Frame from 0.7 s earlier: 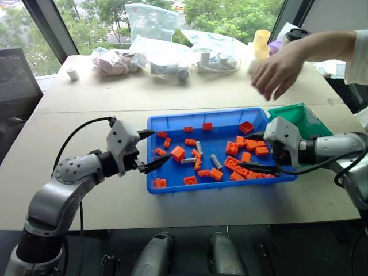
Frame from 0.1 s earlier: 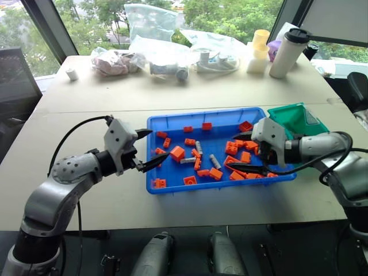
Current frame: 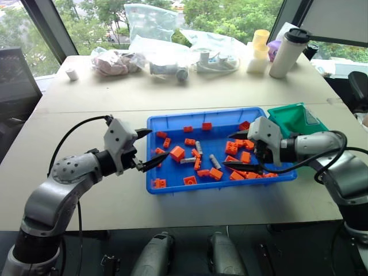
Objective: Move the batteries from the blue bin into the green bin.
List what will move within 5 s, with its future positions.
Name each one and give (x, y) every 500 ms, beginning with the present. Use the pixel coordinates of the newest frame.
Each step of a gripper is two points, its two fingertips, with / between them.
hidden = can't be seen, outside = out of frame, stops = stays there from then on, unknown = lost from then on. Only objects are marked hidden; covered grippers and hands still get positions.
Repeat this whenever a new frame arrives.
gray battery: (188, 160) (187, 161) (185, 161) (206, 151) (259, 126) (288, 128) (293, 131) hidden hidden hidden hidden
gray battery: (199, 148) hidden hidden hidden (215, 142) (215, 142) (215, 142) (216, 142) (215, 141) (214, 140) (248, 126)
large square orange brick: (178, 154) (175, 153) (172, 152) (172, 151) (169, 149) stops
small orange brick: (198, 164) hidden hidden hidden (205, 159) stops
left gripper: (152, 131)/(170, 153) (151, 131)/(168, 153) (149, 131)/(167, 152) (153, 136)/(169, 160) (163, 148)/(173, 178) (165, 146)/(175, 175) (165, 146)/(176, 172) (164, 142)/(176, 170) (164, 141)/(176, 169) stops
right gripper: (228, 136)/(223, 163) (210, 145)/(207, 164) (192, 154)/(192, 164) (205, 149)/(206, 154) (258, 123)/(258, 129) (289, 123)/(287, 128) (267, 99)/(255, 119) (225, 121)/(213, 140) (217, 131)/(208, 144) (216, 136)/(211, 143) (252, 119)/(246, 127)

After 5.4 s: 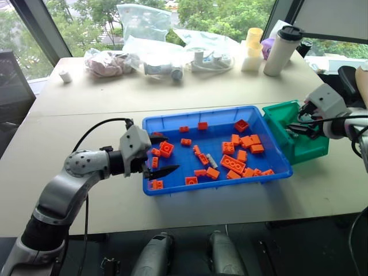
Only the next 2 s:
gray battery: (292, 129) (295, 132) (298, 132) stops
gray battery: (212, 161) (213, 161) (215, 161) (225, 150) (280, 102)
small orange brick: (203, 159) (205, 159) (206, 159) (205, 161) (200, 168)
square orange brick: (213, 173) (214, 174) (218, 174) (227, 177) (228, 178)
right gripper: (298, 113)/(286, 126) (250, 112)/(234, 133) (218, 151)/(210, 168) (228, 148)/(224, 154) (283, 101)/(278, 106)

